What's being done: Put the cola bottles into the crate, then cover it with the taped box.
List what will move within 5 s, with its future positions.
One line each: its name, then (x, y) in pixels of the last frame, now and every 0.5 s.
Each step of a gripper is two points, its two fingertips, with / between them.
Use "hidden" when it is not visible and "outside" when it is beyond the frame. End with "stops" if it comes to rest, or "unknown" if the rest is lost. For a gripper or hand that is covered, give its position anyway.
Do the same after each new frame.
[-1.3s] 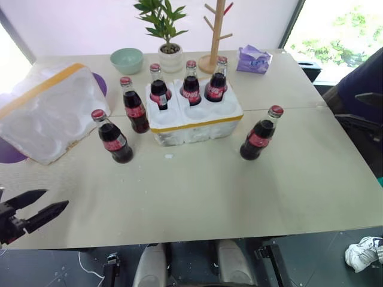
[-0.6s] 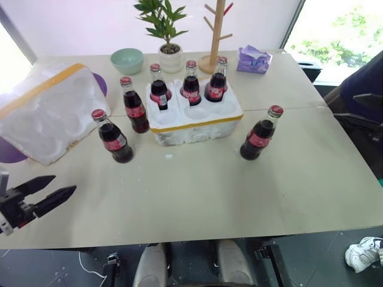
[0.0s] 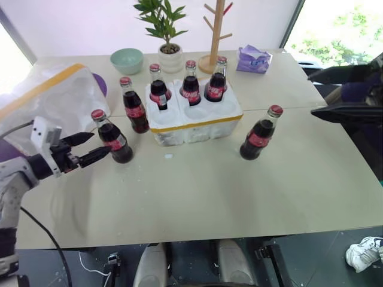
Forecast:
glass cola bottle: (114, 139) (137, 109) (160, 80) (192, 59) (199, 76) (205, 93) (210, 106) stops
glass cola bottle: (135, 108) (139, 106) (143, 105) (144, 105) (146, 104) (147, 104) (148, 103) (146, 103) (143, 104) (127, 80) (130, 74)
glass cola bottle: (260, 135) (264, 136) (267, 136) (267, 136) (269, 137) stops
white foam box with yellow tape: (49, 111) (53, 109) (57, 106) (56, 105) (59, 104) (61, 103) (62, 102) (60, 102) (57, 104) (59, 103) (61, 103)
left gripper: (95, 133)/(112, 148) (128, 107)/(143, 121) (162, 80)/(175, 95) (200, 62)/(211, 75) (170, 71)/(183, 83) (140, 80)/(155, 91) (127, 96)/(144, 106) (140, 101)/(155, 112) (144, 104)/(156, 114) (132, 86)/(144, 96) (131, 71)/(143, 84)
right gripper: (307, 78)/(310, 112) (295, 80)/(296, 114) (282, 81)/(281, 117) (274, 83)/(270, 118) (276, 84)/(269, 117) (279, 86)/(268, 116) (280, 86)/(266, 114) (278, 84)/(265, 111) (277, 83)/(263, 109) (277, 86)/(262, 112) (286, 97)/(271, 121)

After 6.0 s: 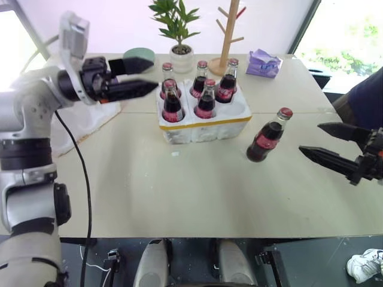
glass cola bottle: (268, 137) (268, 137) (270, 136) (259, 104) (239, 83) (233, 94) (230, 103) (232, 103) stops
white foam box with yellow tape: (58, 106) (59, 106) (59, 106) (57, 106) (54, 106) (53, 107) (53, 106) (55, 105) (58, 104) (56, 103) (53, 93)
left gripper: (154, 63)/(159, 84) (178, 101)/(182, 127) (185, 105)/(189, 131) (183, 107)/(188, 133) (162, 109)/(170, 136) (76, 111)/(88, 136) outside outside (18, 121)/(34, 143) (23, 122)/(38, 145) (27, 112)/(39, 134)
right gripper: (317, 126)/(299, 148) (292, 137)/(269, 146) (276, 136)/(256, 143) (259, 107)/(240, 113) (245, 84)/(227, 92) (268, 69)/(252, 86) (285, 58)/(272, 83) (286, 63)/(271, 86) (288, 69)/(270, 89) (289, 69)/(270, 87) (287, 72)/(268, 89)

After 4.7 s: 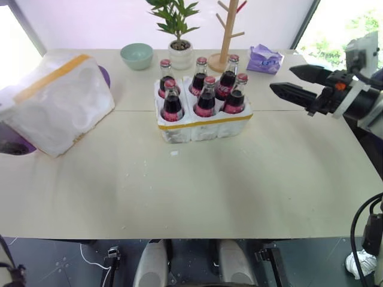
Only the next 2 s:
white foam box with yellow tape: (54, 102) (52, 86) (96, 22) (176, 25) (204, 56)
left gripper: (26, 123)/(39, 146) (28, 105)/(39, 127) (75, 33)/(83, 56) (150, 31)/(156, 54) (176, 56)/(180, 78)
right gripper: (289, 69)/(269, 85) (286, 75)/(267, 91) (288, 85)/(267, 101) (288, 89)/(267, 103) (290, 89)/(269, 100)

